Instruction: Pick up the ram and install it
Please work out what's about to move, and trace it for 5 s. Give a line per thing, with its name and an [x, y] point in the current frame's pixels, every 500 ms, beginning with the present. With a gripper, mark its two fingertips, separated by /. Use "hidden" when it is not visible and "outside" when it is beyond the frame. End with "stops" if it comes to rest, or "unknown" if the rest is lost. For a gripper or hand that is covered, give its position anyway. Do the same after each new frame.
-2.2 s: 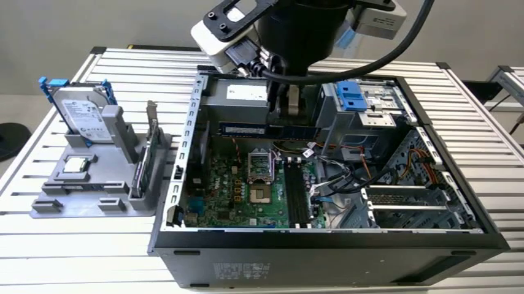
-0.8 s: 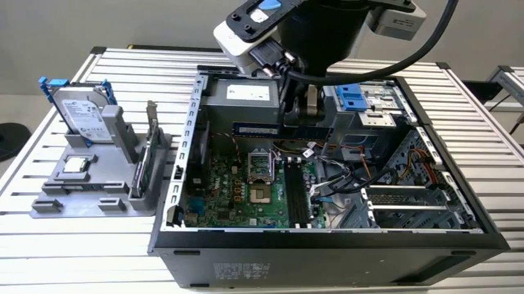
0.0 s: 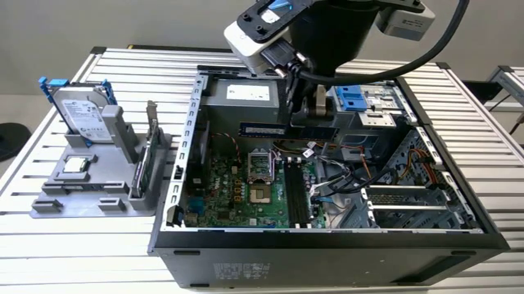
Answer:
RAM stick: [289, 131] [292, 132] [296, 132] [299, 132] [302, 132] stops
gripper: [291, 132]/[291, 132] [296, 132]/[296, 132] [300, 132]/[300, 132] [303, 132]/[303, 132] stops

